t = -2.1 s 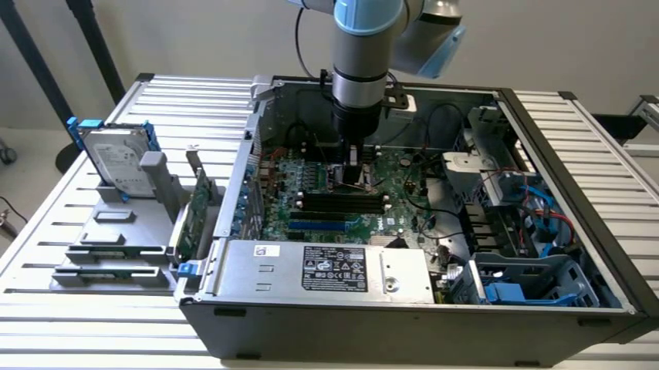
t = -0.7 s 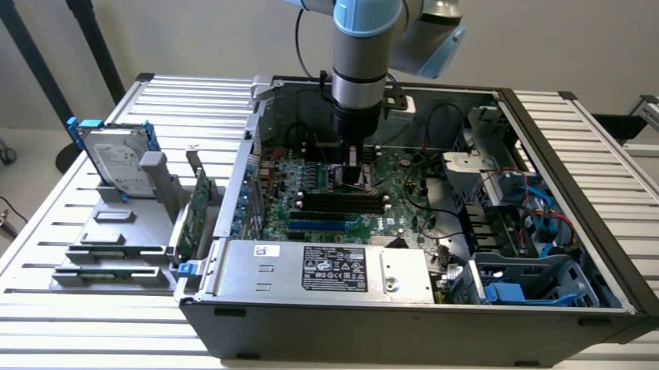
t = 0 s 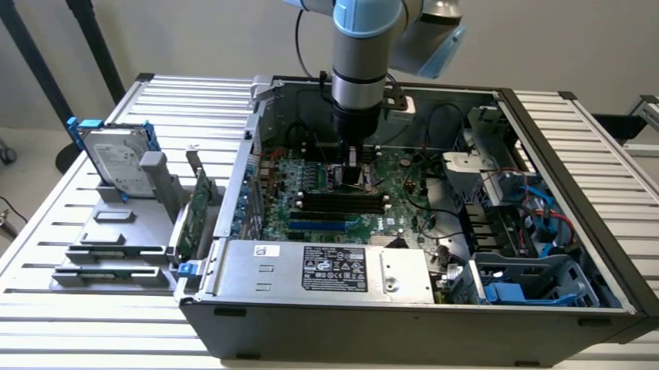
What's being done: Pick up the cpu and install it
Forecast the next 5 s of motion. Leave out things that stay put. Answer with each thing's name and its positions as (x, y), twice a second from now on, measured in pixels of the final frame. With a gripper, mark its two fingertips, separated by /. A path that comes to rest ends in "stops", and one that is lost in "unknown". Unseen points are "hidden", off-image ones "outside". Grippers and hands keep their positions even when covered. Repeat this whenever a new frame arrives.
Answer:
gripper: (348, 187)/(348, 169) (348, 188)/(348, 167) (348, 188)/(348, 167) (348, 186)/(348, 165) (348, 183)/(348, 162) (346, 181)/(346, 160) (341, 177)/(341, 164) (335, 172)/(335, 167) (329, 169)/(329, 169) stops

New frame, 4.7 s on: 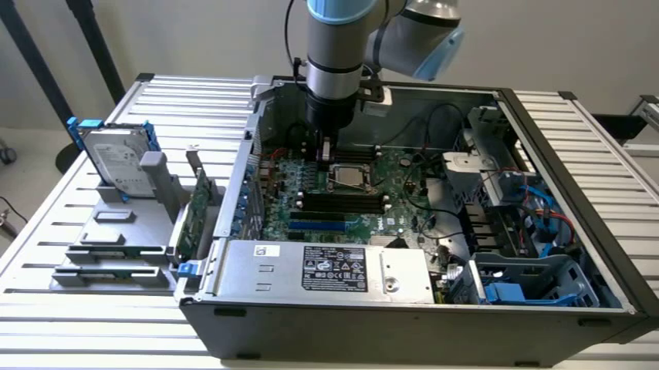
gripper: (324, 169)/(324, 169) (324, 169)/(324, 168) (324, 168)/(324, 168) (324, 168)/(324, 168) (324, 168)/(324, 168) (327, 168)/(327, 168) (337, 168)/(337, 168) (350, 166)/(350, 166) (363, 164)/(363, 163) (377, 159)/(377, 159) (390, 156)/(390, 155)

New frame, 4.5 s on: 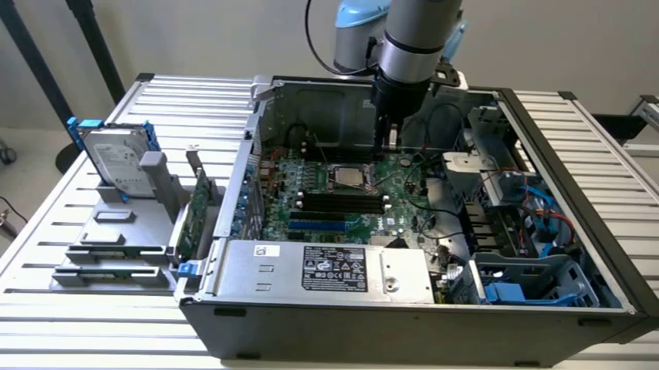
gripper: (377, 159)/(377, 159) (390, 156)/(390, 155) (403, 155)/(403, 155) (408, 156)/(408, 155) (408, 159)/(408, 159) (407, 163)/(407, 163) (406, 165)/(406, 165) (401, 164)/(401, 164) (395, 163)/(395, 163) (390, 162)/(390, 161) (384, 160)/(384, 160)

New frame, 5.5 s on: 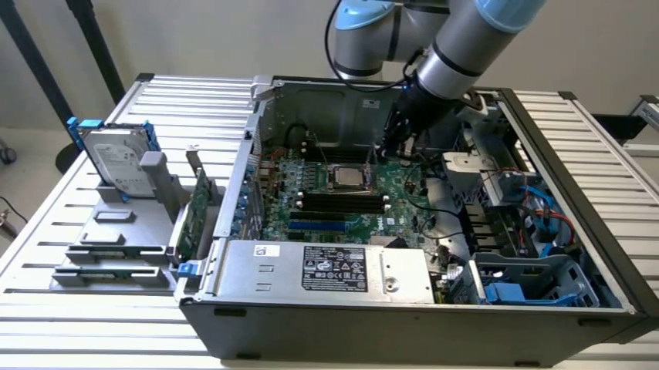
metal CPU socket retention plate: (370, 163) (362, 164) (355, 169) (349, 175) stops
gripper: (380, 160)/(380, 160) (375, 159)/(375, 159) (370, 159)/(370, 159) (361, 160)/(361, 160) (350, 161)/(350, 161) (340, 163)/(340, 162) (333, 166)/(333, 166) (331, 168)/(331, 168) stops

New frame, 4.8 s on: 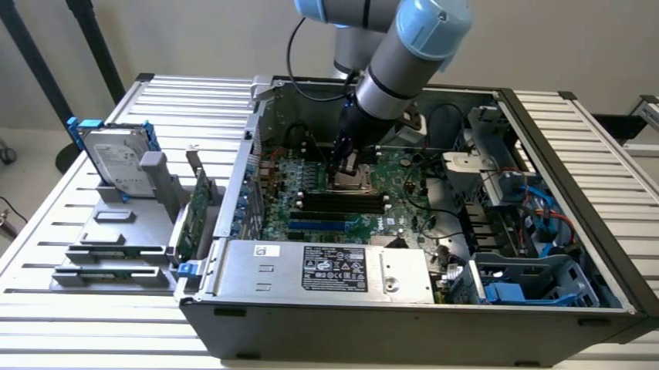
gripper: (330, 172)/(330, 172) (330, 173)/(330, 173) (330, 175)/(330, 174) (330, 176)/(330, 175) (330, 176)/(330, 175) (328, 174)/(329, 173) (324, 172)/(324, 171) (316, 170)/(316, 170) (309, 169)/(309, 169) stops

